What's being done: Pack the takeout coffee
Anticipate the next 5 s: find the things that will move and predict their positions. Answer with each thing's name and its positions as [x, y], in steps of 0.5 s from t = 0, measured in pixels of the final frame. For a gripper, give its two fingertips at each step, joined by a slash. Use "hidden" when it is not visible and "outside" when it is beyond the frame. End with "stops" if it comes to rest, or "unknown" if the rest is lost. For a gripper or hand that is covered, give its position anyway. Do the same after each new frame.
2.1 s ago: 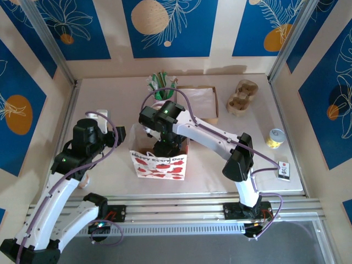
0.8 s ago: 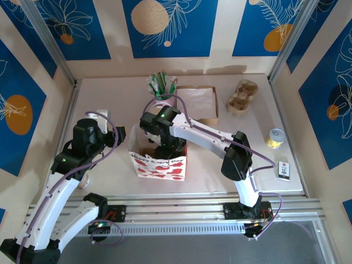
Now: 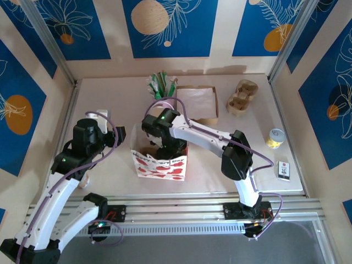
robot's right gripper: [169, 165]/[179, 153] [170, 166]/[180, 154] [170, 166]/[180, 154] [170, 167]/[181, 155] [170, 166]/[181, 155] [170, 166]/[181, 155] [171, 165]/[182, 154] [171, 165]/[182, 154] [171, 164]/[183, 152] [170, 162]/[181, 150] [167, 158]/[178, 146]

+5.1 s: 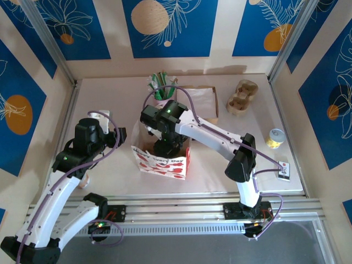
robot's left gripper: [109, 128]/[123, 129] [110, 128]/[123, 129] [110, 128]/[124, 129] [110, 128]/[124, 129] [110, 128]/[124, 129] [115, 122]/[130, 123] [133, 134]/[142, 135] [141, 137]/[145, 138] [142, 133]/[142, 133] stops
robot's right gripper: [166, 157]/[177, 144] [164, 152]/[176, 139] [165, 147]/[178, 134] [171, 149]/[183, 136] [176, 151]/[188, 138] [176, 152]/[188, 139] [176, 152]/[188, 139] [176, 152]/[188, 139] [175, 153]/[187, 140] [177, 155]/[189, 142] [179, 156]/[191, 143]

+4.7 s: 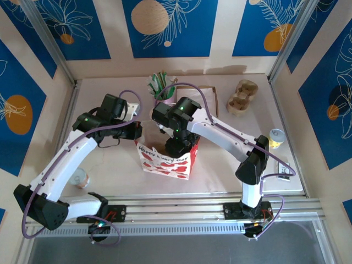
robot's right gripper: [178, 155]/[190, 142] [179, 156]/[191, 144] [177, 158]/[189, 145] [176, 159]/[188, 147] [177, 161]/[188, 149] [176, 163]/[188, 152] [177, 164]/[188, 153] stops

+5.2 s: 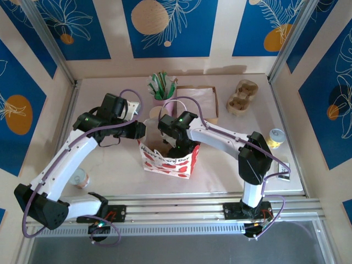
robot's right gripper: [178, 165]/[190, 155] [177, 165]/[189, 154] [175, 167]/[188, 154] [175, 168]/[189, 154] [174, 167]/[189, 152] [174, 166]/[188, 151] [173, 165]/[187, 150] [172, 165]/[187, 149] [172, 164]/[186, 148] [171, 162]/[185, 145] [167, 153]/[182, 136]

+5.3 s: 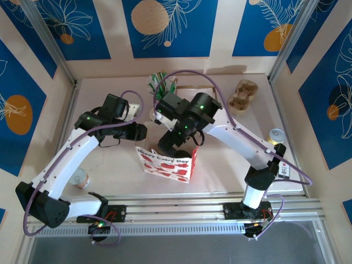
robot's left gripper: [136, 132]/[145, 134] [134, 131]/[146, 133] [132, 117]/[149, 121] [121, 100]/[142, 104] [122, 98]/[143, 102] [120, 100]/[141, 105] [120, 102]/[141, 106] stops
robot's right gripper: [167, 149]/[183, 131] [170, 143]/[185, 124] [184, 120]/[202, 110] [192, 100]/[209, 99] [176, 83]/[186, 83] [169, 84]/[176, 84] [167, 87]/[173, 86] [168, 86]/[172, 85] [169, 86]/[170, 86] [170, 81]/[170, 81] [168, 79]/[171, 79]

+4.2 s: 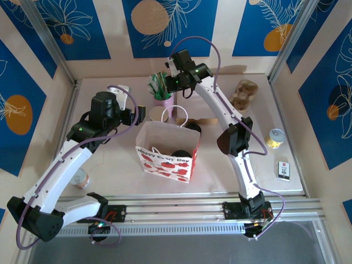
green wrapped straw: [166, 91] [167, 93] [168, 95] [169, 96] [169, 96] [170, 96] [170, 95] [174, 92] [188, 96] [193, 117] [184, 143]
robot's left gripper: [120, 102]/[141, 107] [120, 102]/[141, 107] [120, 102]/[141, 108] [120, 103]/[142, 108] [120, 103]/[142, 108] [120, 103]/[142, 108] [120, 103]/[142, 108] [120, 104]/[142, 109] [119, 105]/[140, 111] [113, 105]/[136, 109] [113, 105]/[136, 109]
robot's right gripper: [170, 86]/[170, 86] [171, 80]/[171, 80] [168, 80]/[170, 79] [170, 85]/[174, 84] [175, 85]/[183, 83] [174, 81]/[181, 80] [176, 81]/[177, 81] [178, 79]/[178, 79] [205, 76]/[205, 76] [217, 119]/[217, 119] [207, 134]/[207, 134]

